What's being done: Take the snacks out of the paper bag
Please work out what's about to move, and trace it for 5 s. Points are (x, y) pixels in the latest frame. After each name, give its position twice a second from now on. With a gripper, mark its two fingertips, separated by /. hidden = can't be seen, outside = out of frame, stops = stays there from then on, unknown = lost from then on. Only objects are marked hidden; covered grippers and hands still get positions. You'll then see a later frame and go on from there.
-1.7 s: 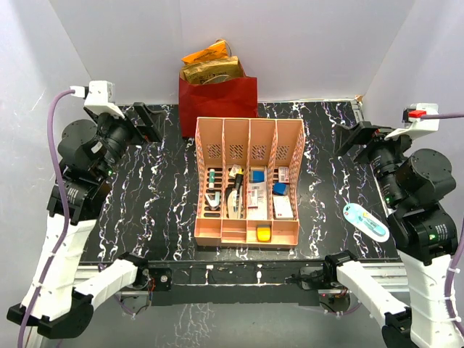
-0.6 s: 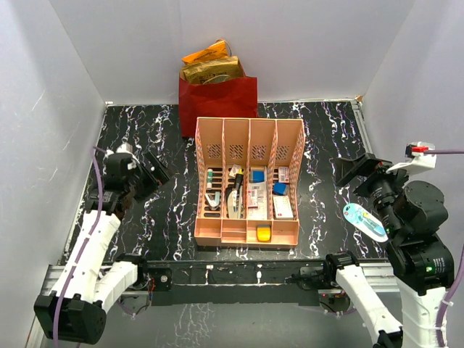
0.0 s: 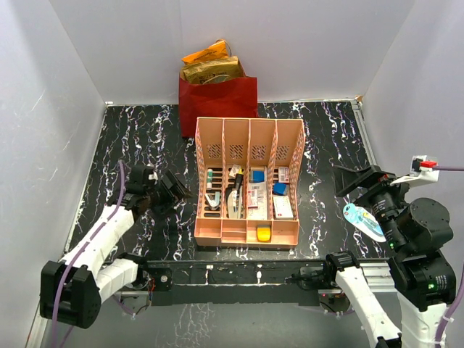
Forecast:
red paper bag: (218, 103) (218, 103) (218, 103) (218, 103) (218, 103) (218, 103) (218, 103) (218, 103) (204, 114) (165, 152) (142, 179)
peach desk organizer: (249, 181) (261, 179) (273, 176) (285, 174) (290, 173) stops
orange Kettle chip bag: (208, 64) (208, 64) (208, 64) (208, 64) (208, 64) (208, 64) (208, 64) (208, 64) (199, 76) (142, 121) (96, 156)
gold chip bag: (212, 78) (212, 78) (212, 78) (212, 78) (212, 78) (212, 78) (212, 78) (213, 78) (202, 89) (151, 126) (113, 154)
robot's left gripper: (177, 211)/(193, 196) (170, 214)/(190, 201) (185, 215)/(207, 206) (220, 208)/(243, 203) (215, 193)/(237, 191) (196, 145)/(217, 134) (220, 99)/(230, 77) (215, 78)/(216, 66) (182, 88)/(182, 87) (127, 121)/(127, 120) (132, 149)/(132, 148)
robot's right gripper: (333, 164)/(361, 170) (333, 166)/(360, 172) (330, 167)/(357, 173) (330, 167)/(357, 173) (329, 167)/(356, 173) (326, 167)/(353, 173) (328, 161)/(355, 168) (331, 154)/(359, 162) (303, 140)/(329, 143) (247, 120)/(269, 116) (187, 141)/(209, 131)

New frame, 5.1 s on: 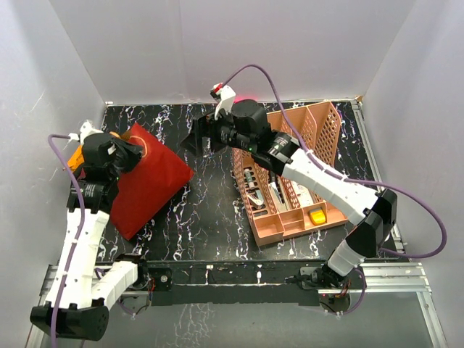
red paper bag: (141, 179) (143, 182) (142, 183) (142, 183) (144, 188) (146, 195) (146, 195) (146, 196) (146, 191) (146, 169) (143, 162)
orange Kettle chip bag: (94, 158) (95, 160) (96, 161) (96, 161) (104, 164) (114, 167) (112, 167) (111, 167) (113, 163) (117, 146) (134, 154)
gold chip bag: (112, 156) (113, 158) (113, 158) (113, 158) (118, 163) (124, 170) (127, 172) (128, 173) (130, 169) (134, 155) (146, 163)
red Doritos bag: hidden hidden hidden hidden hidden (145, 181) (147, 182) (148, 183) (149, 180) (151, 166) hidden
robot's left gripper: (142, 147)/(142, 147) (152, 145)/(153, 145) (148, 151)/(149, 150) (138, 159)/(146, 148) (96, 142)/(122, 125) (101, 123)/(133, 112) (66, 145)/(92, 129) (81, 157)/(92, 148) (89, 146)/(97, 141) (94, 110)/(95, 110) (120, 122)/(120, 122)
robot's right gripper: (181, 144)/(203, 133) (172, 141)/(190, 144) (144, 148)/(152, 154) (146, 146)/(147, 147) (154, 160)/(155, 161) (199, 181)/(200, 181) (211, 183)/(212, 184) (212, 183)/(213, 183) (215, 180)/(217, 180) (206, 174)/(207, 174) (187, 179)/(188, 179)

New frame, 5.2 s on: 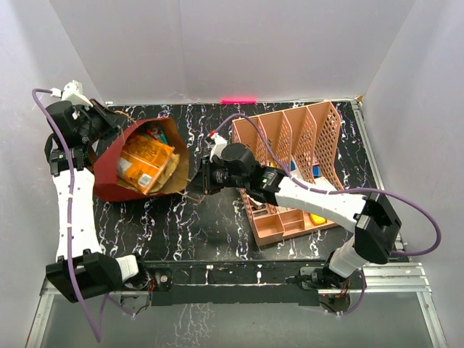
red paper bag: (141, 161) (143, 164) (146, 166) (149, 168) (148, 168) (146, 169) (149, 174) (142, 177) (140, 180) (141, 175) (144, 178)
peach desk organizer: (290, 173) (301, 167) (312, 161) (322, 156) stops
orange Kettle chip bag: (144, 162) (151, 169) (159, 175) (165, 181) (165, 181) (162, 180) (153, 182) (138, 192) (136, 194) (134, 188) (138, 192)
gold chip bag: (152, 170) (155, 175) (157, 180) (160, 184) (160, 184) (157, 183) (161, 186) (149, 194) (150, 196) (147, 190) (150, 193)
red Doritos bag: hidden hidden hidden hidden hidden hidden hidden (158, 186) (160, 190) (160, 190) (163, 195)
robot's left gripper: (125, 116)/(125, 116) (131, 126)/(132, 126) (134, 129)/(135, 129) (133, 128)/(134, 128) (132, 127)/(133, 127) (126, 120)/(127, 120) (109, 118)/(110, 118) (104, 120)/(104, 119) (99, 115)/(100, 115) (103, 117)/(104, 116) (103, 118)/(103, 118)
robot's right gripper: (187, 188)/(188, 187) (205, 212)/(220, 203) (223, 214)/(243, 204) (251, 182)/(273, 177) (200, 200)/(215, 195) (194, 195)/(195, 195) (178, 167)/(179, 167) (164, 184)/(166, 184) (171, 190)/(172, 190) (170, 187)/(172, 187) (174, 171)/(190, 157)

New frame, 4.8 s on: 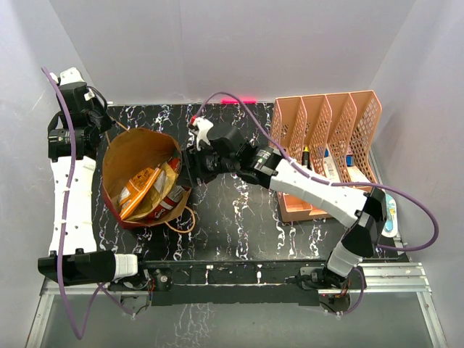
orange Kettle chip bag: (138, 192) (138, 192) (138, 192) (139, 190) (145, 171) (193, 163) (224, 205) (234, 215) (237, 188) (238, 182) (238, 183)
robot's right gripper: (176, 182)/(189, 175) (164, 189)/(167, 159) (152, 206)/(140, 186) (142, 193)/(137, 187) (132, 166)/(132, 163) (186, 131)/(188, 127) (233, 189)/(234, 187) (244, 204)/(245, 202) (246, 164)/(248, 161) (225, 150)/(239, 134) (224, 213)/(231, 189)

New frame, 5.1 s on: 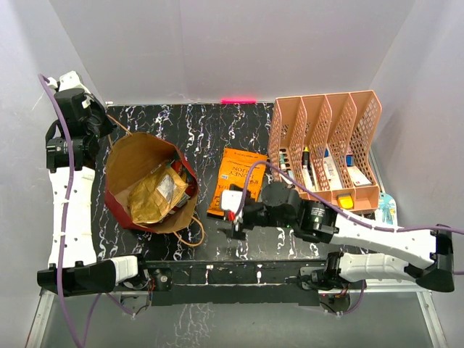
gold chip bag: (157, 195) (157, 195) (156, 196) (154, 193) (148, 165) (182, 162) (230, 181) (241, 142) (234, 155) (237, 183) (237, 189)
robot's right gripper: (217, 227)/(219, 200) (173, 219)/(163, 193) (174, 211)/(163, 196) (157, 190)/(156, 188) (147, 147)/(147, 144) (227, 131)/(229, 128) (244, 168)/(245, 166) (250, 123)/(251, 122) (240, 178)/(241, 176) (235, 210)/(241, 200) (233, 233)/(242, 217)

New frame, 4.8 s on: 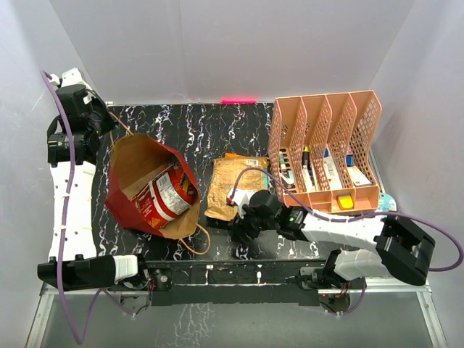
red Doritos bag: (162, 196) (162, 198) (162, 199) (161, 199) (159, 197) (151, 176) (178, 144) (227, 162) (235, 175) (234, 183) (234, 181)
robot's right gripper: (231, 237)/(239, 223) (209, 202)/(218, 183) (150, 197)/(171, 184) (165, 194)/(189, 183) (159, 183)/(168, 180) (150, 173)/(151, 172) (185, 123)/(187, 122) (231, 154)/(233, 153) (235, 162)/(237, 162) (250, 168)/(251, 169) (247, 168)/(259, 168)

